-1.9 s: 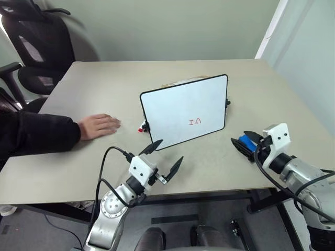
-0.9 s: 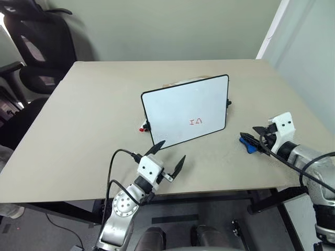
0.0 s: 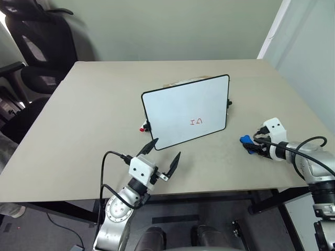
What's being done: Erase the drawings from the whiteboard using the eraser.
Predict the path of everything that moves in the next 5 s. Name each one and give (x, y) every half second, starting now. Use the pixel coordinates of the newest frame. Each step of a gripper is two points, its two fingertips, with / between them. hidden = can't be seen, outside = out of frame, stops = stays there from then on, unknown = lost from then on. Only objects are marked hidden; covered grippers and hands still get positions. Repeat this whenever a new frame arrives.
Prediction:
blue whiteboard eraser: (248, 144) (248, 144) (248, 144) (221, 124) (202, 121) (199, 129) (198, 130) (197, 130) (199, 123) (195, 120) (194, 118)
right gripper: (242, 144)/(253, 140) (242, 144)/(253, 140) (245, 144)/(250, 142) (217, 124)/(223, 122) (199, 121)/(204, 119) (196, 129)/(201, 127) (195, 131)/(200, 128) (195, 130)/(200, 128) (196, 123)/(201, 121) (192, 121)/(198, 118) (192, 118)/(197, 116)

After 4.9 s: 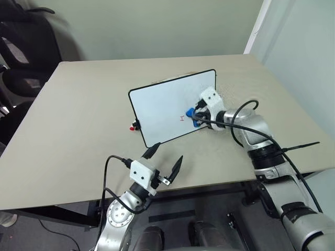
blue whiteboard eraser: (194, 117) (196, 120) (195, 124) (182, 127) (184, 128) (186, 126) (185, 124) (186, 123) (185, 118) (175, 114) (192, 131)
right gripper: (192, 118)/(196, 115) (193, 120)/(198, 118) (192, 124)/(197, 121) (179, 128)/(185, 125) (182, 129)/(187, 126) (184, 127)/(189, 124) (182, 124)/(187, 121) (183, 124)/(188, 120) (182, 119)/(187, 116) (173, 115)/(178, 111) (189, 131)/(194, 128)

